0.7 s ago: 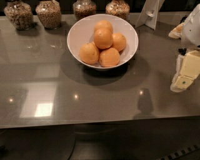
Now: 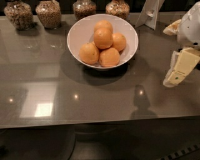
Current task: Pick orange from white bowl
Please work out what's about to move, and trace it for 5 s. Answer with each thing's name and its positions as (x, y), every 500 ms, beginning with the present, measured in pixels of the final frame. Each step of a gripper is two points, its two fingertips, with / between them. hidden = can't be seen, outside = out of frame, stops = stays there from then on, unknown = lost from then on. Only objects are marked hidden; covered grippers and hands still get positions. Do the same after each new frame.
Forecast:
robot gripper: (165, 84)/(164, 32) (145, 70)/(147, 21) (125, 59)/(129, 18) (119, 58)/(125, 16) (112, 52)/(122, 12) (108, 46)/(118, 17) (106, 45)/(115, 22) (104, 46)/(112, 26) (101, 47)/(109, 27) (100, 46)/(108, 27) (98, 45)/(107, 26)

